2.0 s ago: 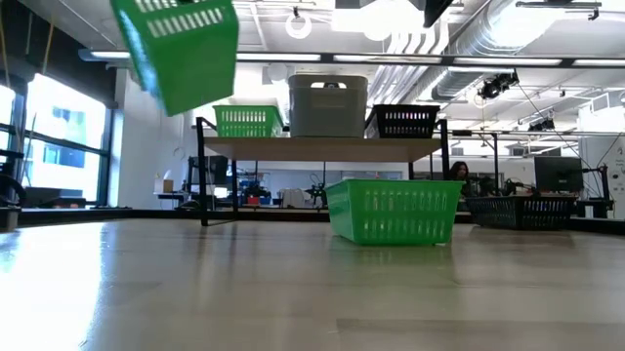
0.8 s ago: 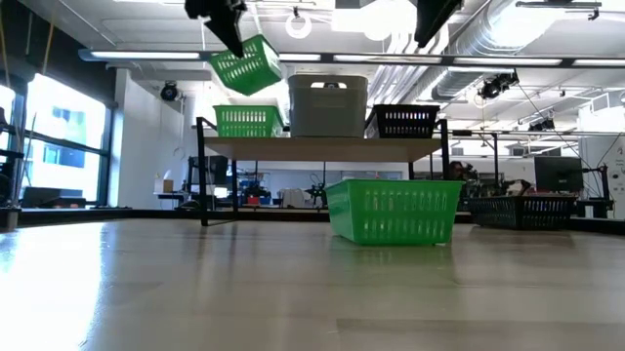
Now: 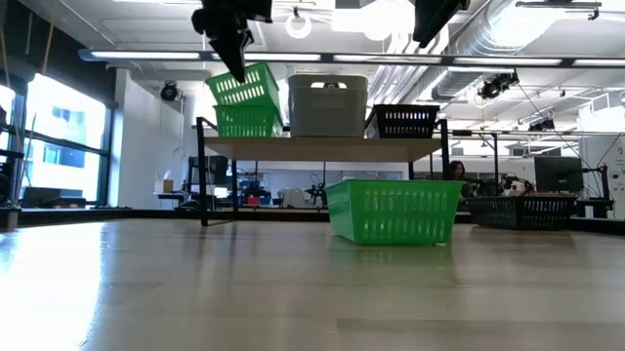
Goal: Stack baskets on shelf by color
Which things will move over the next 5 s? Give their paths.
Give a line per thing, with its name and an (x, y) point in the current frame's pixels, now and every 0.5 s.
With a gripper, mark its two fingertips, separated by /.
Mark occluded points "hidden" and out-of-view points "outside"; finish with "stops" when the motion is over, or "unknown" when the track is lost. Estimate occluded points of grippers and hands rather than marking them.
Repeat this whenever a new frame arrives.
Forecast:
green slotted basket: (244, 87) (246, 101) (247, 113) (248, 118) stops
robot's left gripper: (240, 81)/(240, 81) (242, 95)/(242, 95) (244, 94)/(242, 95) (243, 75)/(242, 75) (241, 45)/(240, 41) (239, 37)/(238, 31) (239, 24)/(238, 17) (238, 16)/(237, 8) stops
robot's right gripper: (412, 51)/(416, 54) (412, 51)/(416, 54) (413, 49)/(417, 54) (450, 55)/(449, 62) (566, 50)/(556, 64) outside outside outside outside outside outside

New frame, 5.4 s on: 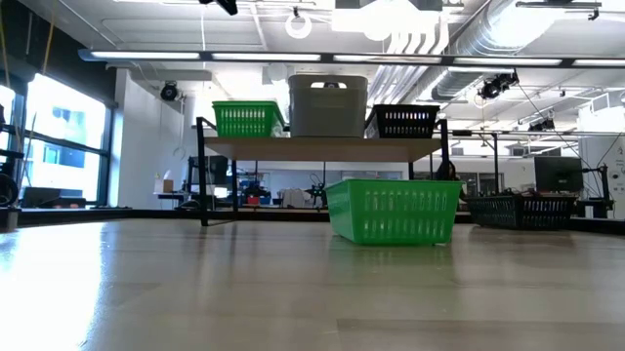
grey plastic bin: hidden hidden (394, 20) (379, 9) (364, 7) (350, 34) (346, 45) (345, 56) (343, 59) (343, 60) (341, 66)
robot's left gripper: (237, 16)/(237, 8) (228, 28)/(225, 22) (222, 40)/(220, 36) (222, 41)/(221, 38) (223, 41)/(222, 37) (229, 39)/(230, 36) stops
robot's right gripper: outside outside outside outside (351, 20)/(351, 20) (340, 48)/(340, 48) (336, 57)/(336, 57) (339, 73)/(339, 73) stops

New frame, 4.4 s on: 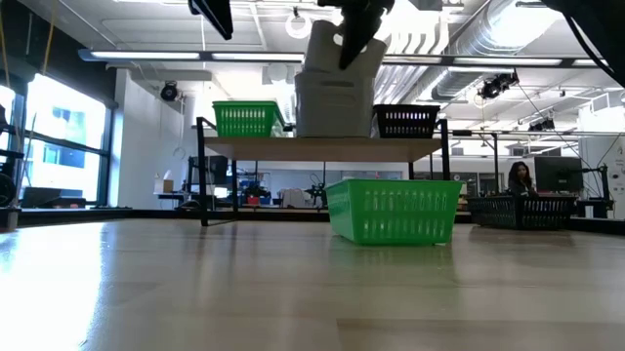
grey plastic bin: (343, 59) (343, 61) (333, 85) (334, 91) (334, 93) (334, 93) (334, 93) (328, 93) stops
robot's left gripper: (229, 40)/(231, 36) (229, 40)/(231, 36) (229, 40)/(231, 36) (228, 40)/(230, 36) (227, 42)/(229, 40) (228, 42)/(228, 40) (228, 42)/(228, 40) (228, 42)/(228, 40) (244, 30)/(244, 25) outside (318, 3)/outside
robot's right gripper: (340, 74)/(340, 74) (340, 76)/(340, 76) (338, 74)/(337, 76) (343, 58)/(342, 60) (364, 61)/(367, 63) (369, 74)/(374, 75) (377, 90)/(382, 90) (368, 92)/(373, 93) (373, 74)/(378, 75) (384, 40)/(389, 42) (400, 11)/(404, 15)

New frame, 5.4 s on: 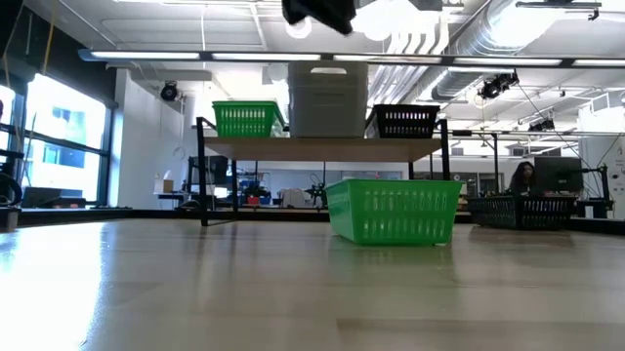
green slotted basket: (393, 212) (393, 212) (393, 212) (393, 212) (395, 212) (370, 151) (339, 74) (300, 12) (263, 1) (247, 17) (246, 41)
robot's left gripper: (355, 42)/(359, 34) (381, 83)/(386, 76) (394, 131)/(400, 126) (399, 165)/(405, 162) (392, 215)/(397, 216) (388, 199)/(389, 199) (351, 81)/(351, 81) outside outside (237, 18)/(237, 18) (235, 47)/(235, 47)

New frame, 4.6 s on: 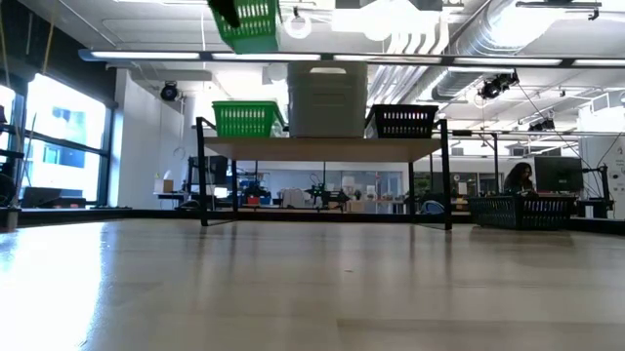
green slotted basket: (245, 20) (246, 47) (247, 73) (248, 96) (247, 108) (248, 114) stops
robot's left gripper: (236, 28)/(236, 28) (237, 54)/(237, 54) (230, 89)/(230, 89) (232, 96)/(232, 96) (233, 96)/(231, 95) (239, 75)/(238, 74) (226, 39)/(224, 36) (224, 30)/(222, 26) stops
robot's right gripper: outside/(407, 3) outside/(407, 3) outside/(407, 3) outside/(407, 3) outside/(406, 1) outside (422, 53)/(428, 54) (476, 80)/(483, 80) (488, 109)/(496, 108) (494, 134)/(502, 134) (466, 143)/(474, 143)

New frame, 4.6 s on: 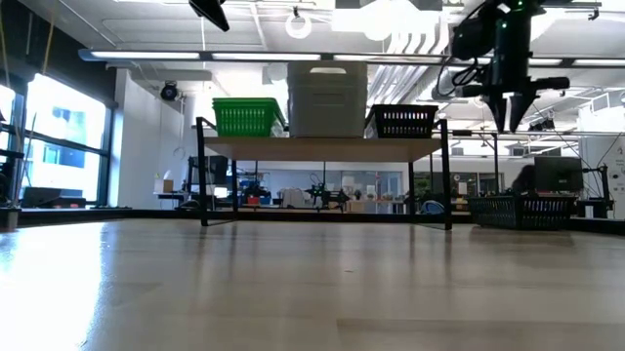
black slotted basket: (520, 213) (520, 213) (520, 213) (520, 213) (520, 213) (520, 213) (521, 209) (522, 193) (523, 176) (522, 157) (525, 131)
robot's right gripper: (490, 136)/(497, 135) (455, 142)/(462, 143) (450, 154)/(457, 155) (473, 161)/(480, 161) (474, 181)/(482, 180) (471, 193)/(479, 193) (466, 197)/(474, 197) (472, 206)/(477, 206) (477, 182)/(477, 182) (474, 135)/(474, 135) (480, 114)/(480, 114)

